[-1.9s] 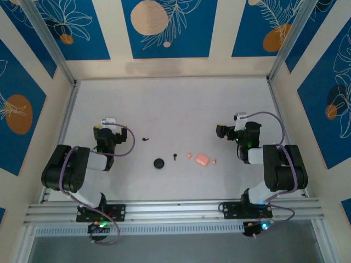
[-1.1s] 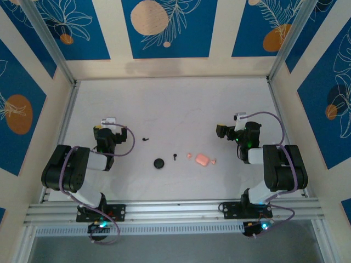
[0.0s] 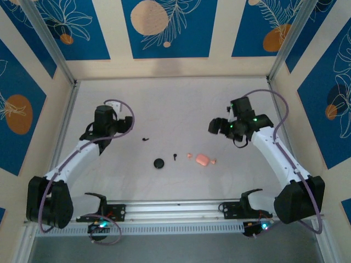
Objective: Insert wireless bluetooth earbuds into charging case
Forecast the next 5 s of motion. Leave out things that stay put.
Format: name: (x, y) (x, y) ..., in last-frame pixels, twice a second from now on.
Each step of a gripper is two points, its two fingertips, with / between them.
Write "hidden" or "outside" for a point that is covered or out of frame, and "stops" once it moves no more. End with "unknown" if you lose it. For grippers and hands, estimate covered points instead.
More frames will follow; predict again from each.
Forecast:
pink earbud charging case: (202, 160) (202, 160) (202, 160) (202, 160) (202, 160) (199, 150) hidden hidden hidden (169, 130) (169, 130)
robot's left gripper: (113, 117)/(129, 118) (122, 130)/(137, 132) (124, 130)/(139, 131) (124, 130)/(139, 131) (126, 130)/(141, 131) (133, 128)/(146, 130) (156, 129)/(163, 137) (165, 127)/(170, 137) (168, 125)/(172, 133) (169, 126)/(172, 131) (170, 127)/(172, 131)
robot's right gripper: (216, 128)/(232, 133) (200, 157)/(215, 164) (198, 159)/(213, 166) (197, 154)/(211, 160) (198, 156)/(210, 161) (200, 150)/(210, 155) (190, 130)/(198, 133) (179, 122)/(185, 125) (172, 123)/(178, 126) stops

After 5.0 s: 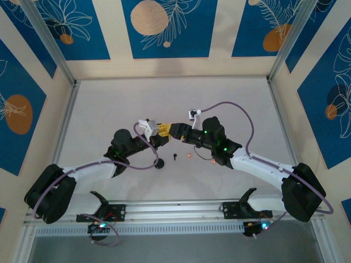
pink earbud charging case: (169, 130) (170, 130) (171, 132) (172, 136) (172, 137) (173, 138) (172, 143) (171, 147) stops
robot's left gripper: (170, 128)/(172, 131) (171, 130)/(173, 133) (168, 131)/(169, 134) (171, 135)/(170, 138) (170, 136)/(170, 139) (168, 130)/(169, 139) (165, 137)/(167, 148) (165, 141)/(167, 152) (166, 142)/(167, 151) (167, 145)/(167, 149) (167, 145)/(167, 148)
robot's right gripper: (170, 124)/(176, 126) (175, 122)/(185, 124) (186, 134)/(191, 126) (179, 141)/(180, 130) (176, 139)/(176, 134) (180, 137)/(180, 134) (185, 142)/(185, 138) (178, 146)/(178, 142) (176, 146)/(176, 142) (175, 146)/(175, 139) (173, 144)/(173, 134)

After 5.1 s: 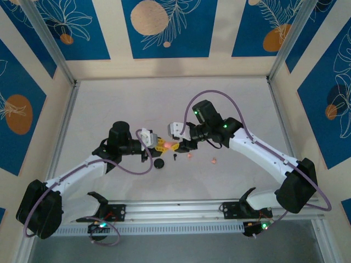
pink earbud charging case: (171, 145) (171, 145) (165, 135) (161, 133) (161, 135) (159, 135) (162, 133) (173, 127) (175, 128) (170, 132) (164, 137)
robot's left gripper: (167, 145)/(167, 148) (167, 144)/(167, 147) (160, 136)/(162, 139) (156, 133)/(157, 136) (156, 135)/(157, 137) (155, 133)/(156, 136) (154, 131)/(160, 144) (157, 132)/(163, 148) (156, 134)/(161, 149) (157, 133)/(162, 146) (159, 134)/(162, 145)
robot's right gripper: (174, 144)/(174, 133) (177, 136)/(178, 126) (175, 127)/(181, 122) (173, 120)/(179, 123) (163, 122)/(170, 130) (160, 127)/(163, 132) (165, 127)/(168, 129) (177, 125)/(179, 124) (179, 125)/(181, 124) (173, 126)/(175, 128) (165, 132)/(167, 134)

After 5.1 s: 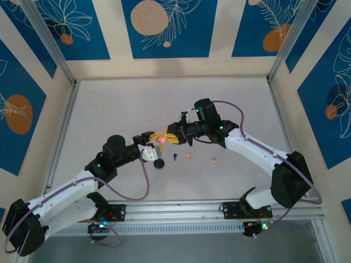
pink earbud charging case: (162, 138) (162, 139) (160, 138) (161, 139) (163, 141) (163, 142) (164, 143) stops
robot's left gripper: (159, 135)/(162, 144) (160, 137)/(161, 141) (160, 139)/(161, 142) (155, 136)/(157, 140) (160, 141)/(161, 144) (160, 141)/(161, 145) (160, 142)/(161, 145) stops
robot's right gripper: (165, 132)/(166, 134) (164, 132)/(165, 135) (167, 130)/(171, 137) (173, 125)/(179, 126) (174, 135)/(177, 125) (178, 146)/(178, 134) (180, 147)/(179, 135) (172, 149)/(170, 137) (171, 149)/(168, 139) (170, 150)/(168, 139) (167, 148)/(165, 141)

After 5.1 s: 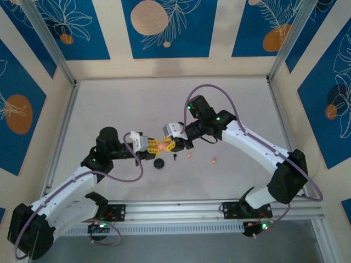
robot's right gripper: (166, 147)/(165, 142) (167, 147)/(166, 143) (167, 147)/(166, 144) (165, 147)/(165, 143) (165, 148)/(164, 141) (165, 144)/(164, 136) (167, 135)/(167, 127) (172, 130)/(172, 122) (185, 130)/(191, 127) (190, 147)/(198, 148) (189, 152)/(196, 153)

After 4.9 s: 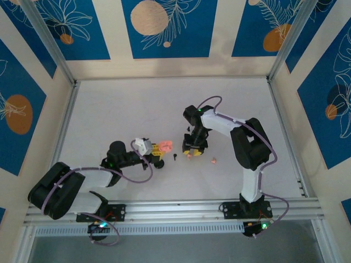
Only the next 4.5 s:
pink earbud charging case: (165, 146) (164, 146) (164, 147) (163, 147) (163, 148) (163, 148) (164, 148) (166, 147) (171, 140) (173, 134)
robot's left gripper: (163, 148)/(164, 151) (161, 148)/(162, 151) (161, 149)/(162, 152) (160, 149)/(161, 152) (160, 150)/(161, 152) (160, 149)/(161, 152) (160, 150)/(161, 153) (164, 148)/(165, 151) (169, 142)/(170, 145) (171, 136)/(172, 138)
robot's right gripper: (189, 152)/(197, 153) (189, 153)/(196, 153) (190, 153)/(195, 153) (189, 154)/(195, 155) (190, 155)/(196, 156) (190, 154)/(196, 155) (190, 153)/(195, 154) (192, 145)/(196, 146) (189, 133)/(194, 133) (183, 126)/(187, 127)

